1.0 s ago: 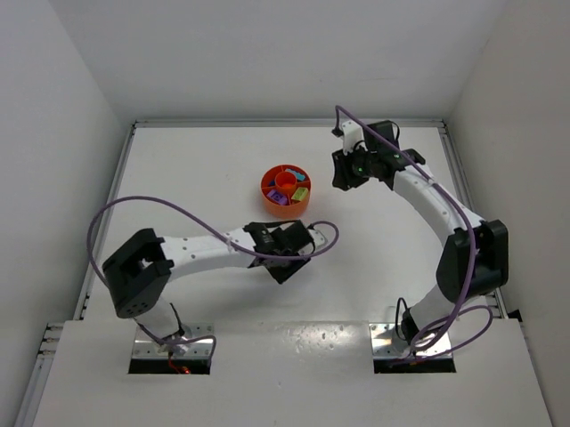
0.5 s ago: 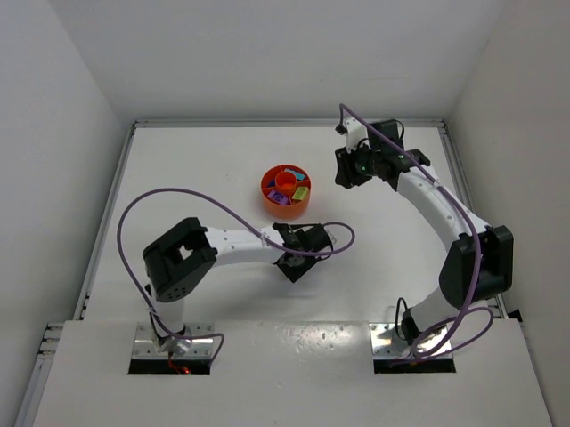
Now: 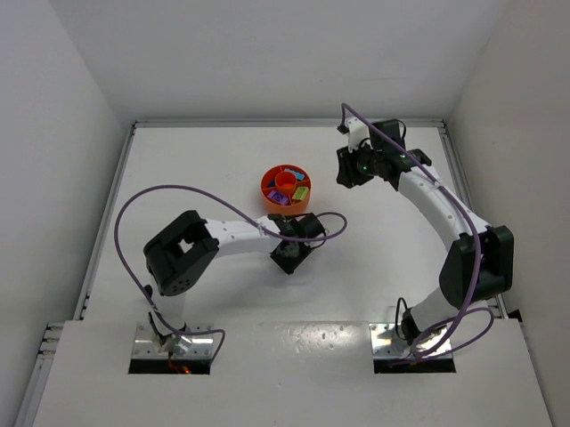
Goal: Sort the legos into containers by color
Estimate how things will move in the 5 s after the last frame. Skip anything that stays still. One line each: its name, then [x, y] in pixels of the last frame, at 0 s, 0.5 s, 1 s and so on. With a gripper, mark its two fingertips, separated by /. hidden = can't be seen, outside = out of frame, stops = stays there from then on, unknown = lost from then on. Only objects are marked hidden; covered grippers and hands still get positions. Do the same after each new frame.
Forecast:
robot's left gripper: [283, 265]/[288, 271] [287, 270]/[288, 271] [290, 243]/[291, 244] [249, 167]/[251, 168] [263, 167]/[265, 167] [269, 177]/[270, 177] stops

